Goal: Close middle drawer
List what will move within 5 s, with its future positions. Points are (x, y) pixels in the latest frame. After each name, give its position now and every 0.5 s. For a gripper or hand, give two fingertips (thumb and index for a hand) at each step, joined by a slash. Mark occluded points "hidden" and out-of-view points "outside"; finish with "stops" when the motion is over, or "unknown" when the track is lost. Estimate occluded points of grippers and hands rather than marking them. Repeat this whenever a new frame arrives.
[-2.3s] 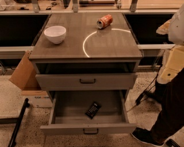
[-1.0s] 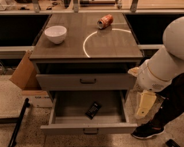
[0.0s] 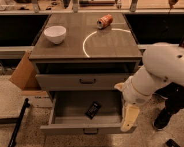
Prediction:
black power cable with adapter: (162, 60) (155, 66) (152, 73) (152, 82) (149, 92) (144, 96) (148, 101) (153, 105) (153, 106) stops
robot gripper: (115, 87)/(124, 130) (106, 102)/(113, 142) (103, 109)/(110, 146) (104, 113)/(111, 146) (106, 118)/(113, 146) (104, 125)/(112, 146) (105, 132)/(110, 146) (107, 138)/(109, 145) (109, 138)/(110, 144) (110, 137)/(110, 142) (109, 135)/(109, 140)
human hand: (171, 8)/(173, 7) (168, 33)/(171, 32) (159, 55)/(163, 54) (152, 68)/(155, 67) outside outside outside outside outside outside outside

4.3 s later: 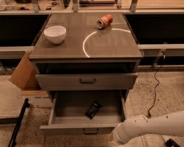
grey drawer with black handle: (89, 113) (89, 113) (89, 111) (89, 109) (89, 107) (89, 104) (89, 102) (89, 100) (89, 98) (89, 96) (89, 94)
robot gripper: (110, 137)/(110, 142) (109, 136)/(109, 141) (109, 133)/(109, 138) (108, 129)/(108, 133) (107, 124)/(107, 128) (106, 120)/(106, 124) (105, 117)/(105, 120) (105, 113)/(105, 117) (106, 110)/(106, 113) (107, 107)/(107, 109) (108, 104)/(108, 106)

